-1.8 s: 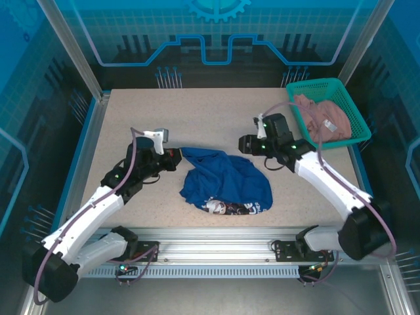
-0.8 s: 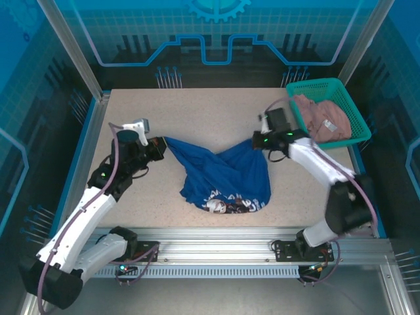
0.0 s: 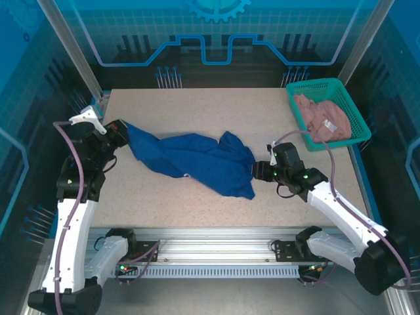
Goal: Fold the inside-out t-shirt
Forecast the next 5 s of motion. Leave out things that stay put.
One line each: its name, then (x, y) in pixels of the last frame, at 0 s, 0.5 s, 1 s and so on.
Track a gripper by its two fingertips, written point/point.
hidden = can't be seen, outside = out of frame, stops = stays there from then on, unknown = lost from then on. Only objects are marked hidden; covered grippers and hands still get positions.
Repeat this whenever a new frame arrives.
blue t-shirt: (196, 161) (197, 164) (198, 163) (199, 164) (202, 164) (202, 164) (204, 164) (204, 164) (204, 164) (205, 164) (196, 141)
robot's left gripper: (121, 122)/(121, 122) (131, 134)/(132, 134) (134, 136)/(135, 136) (133, 137)/(133, 137) (134, 137)/(134, 137) (135, 137)/(135, 137) (133, 138)/(133, 137) (133, 137)/(133, 137) (133, 137)/(133, 137) (133, 137)/(133, 137) (90, 81)/(90, 81)
robot's right gripper: (255, 168)/(267, 168) (237, 187)/(252, 185) (228, 192)/(237, 189) (252, 173)/(253, 172) (261, 176)/(269, 176) (252, 182)/(265, 180) (273, 168)/(278, 168) (266, 173)/(276, 173) (262, 172)/(271, 174) (265, 172)/(266, 172) (307, 95)/(307, 95)

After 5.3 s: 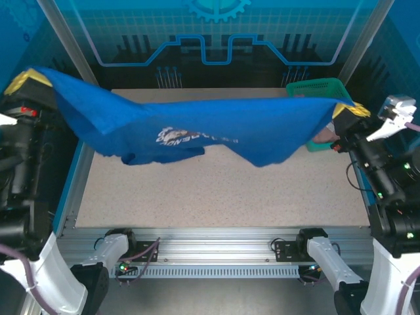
blue t-shirt: (190, 123) (198, 151) (194, 132) (190, 139) (193, 161) (193, 165) (193, 167) (193, 167) (197, 163) (201, 157) (203, 152)
robot's left gripper: (35, 67)/(35, 67) (49, 49)/(50, 49) (59, 40)/(59, 40) (2, 73)/(3, 73) (100, 26)/(101, 26) (153, 91)/(164, 85) (163, 124)/(174, 116) (163, 160)/(174, 151) (166, 157)/(177, 149) (174, 142)/(185, 135) (169, 142)/(181, 135)
robot's right gripper: (342, 101)/(342, 101) (340, 103)/(340, 103) (336, 96)/(336, 96) (365, 122)/(366, 122) (312, 78)/(312, 78) (266, 101)/(273, 102) (268, 169)/(277, 171) (275, 189)/(279, 190) (285, 186)/(287, 186) (290, 176)/(294, 178) (262, 169)/(272, 170)

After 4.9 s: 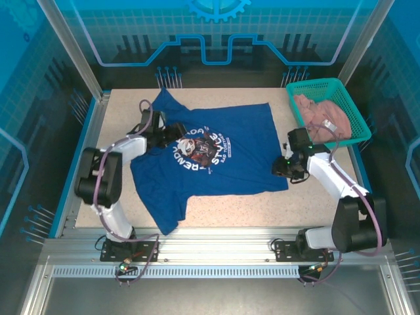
blue t-shirt: (202, 153) (204, 148) (206, 143) (206, 143) (205, 143) (205, 143) (205, 144) (205, 144) (205, 144) (207, 142) (209, 140)
robot's left gripper: (171, 140)/(184, 132) (156, 169)/(169, 160) (160, 148)/(172, 139) (152, 154)/(165, 146) (153, 207)/(166, 202) (156, 210)/(165, 208) (158, 208)/(158, 208) (167, 200)/(168, 200) (168, 198)/(168, 197) (160, 189)/(160, 189) (105, 131)/(106, 131)
robot's right gripper: (275, 172)/(284, 174) (242, 167)/(250, 168) (255, 152)/(261, 155) (256, 158)/(266, 160) (255, 167)/(270, 169) (256, 171)/(271, 172) (278, 176)/(292, 181) (279, 179)/(290, 183) (284, 179)/(285, 180) (284, 178)/(285, 178) (325, 123)/(325, 123)

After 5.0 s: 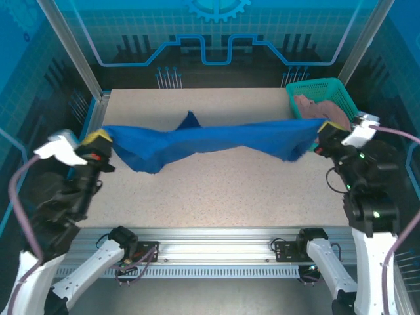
blue t-shirt: (209, 140) (207, 161) (203, 139) (202, 142) (201, 145) stops
robot's left gripper: (103, 130)/(104, 130) (39, 77)/(39, 77) (111, 30)/(112, 30) (153, 107)/(168, 105) (163, 150)/(179, 146) (161, 186)/(177, 181) (160, 191)/(176, 186) stops
robot's right gripper: (326, 123)/(326, 123) (372, 120)/(373, 120) (303, 76)/(303, 76) (265, 115)/(274, 115) (268, 160)/(279, 160) (266, 162)/(274, 163) (272, 157)/(273, 157) (270, 162)/(277, 162) (271, 166)/(271, 166) (273, 162)/(278, 163) (271, 169)/(274, 169)

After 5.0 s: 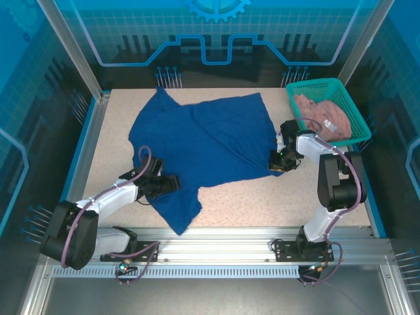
blue t-shirt: (201, 147) (202, 147) (202, 147) (202, 147) (203, 147) (206, 150) (210, 150) (211, 150) (212, 150) (213, 145) (214, 142)
robot's left gripper: (160, 191)/(176, 185) (160, 191)/(176, 185) (160, 191)/(176, 185) (159, 191)/(176, 186) (159, 190)/(176, 185) (157, 188)/(174, 182) (158, 176)/(173, 167) (156, 149)/(171, 140) (157, 134)/(169, 123) (163, 123)/(175, 113) (165, 116)/(177, 107)
robot's right gripper: (271, 169)/(275, 169) (272, 169)/(272, 169) (278, 159)/(279, 159) (289, 148)/(290, 148) (284, 158)/(289, 158) (289, 171)/(292, 171) (288, 180)/(292, 181) (264, 140)/(273, 142) (254, 123)/(261, 127) (262, 119)/(268, 124) (258, 124)/(267, 128)

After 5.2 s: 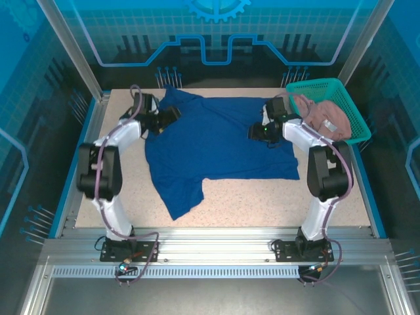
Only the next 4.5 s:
robot's left gripper: (166, 127)/(179, 117) (167, 178)/(181, 170) (158, 182)/(172, 173) (158, 182)/(173, 172) (158, 182)/(173, 172) (158, 194)/(174, 187) (156, 219)/(170, 214) (162, 222)/(168, 220) (163, 217)/(163, 217) (148, 157)/(149, 157)
robot's right gripper: (251, 136)/(262, 138) (250, 163)/(260, 164) (246, 169)/(257, 170) (284, 183)/(295, 187) (283, 184)/(293, 188) (287, 182)/(288, 183) (286, 179)/(286, 179) (285, 178)/(285, 178) (288, 180)/(288, 180) (292, 158)/(292, 158)

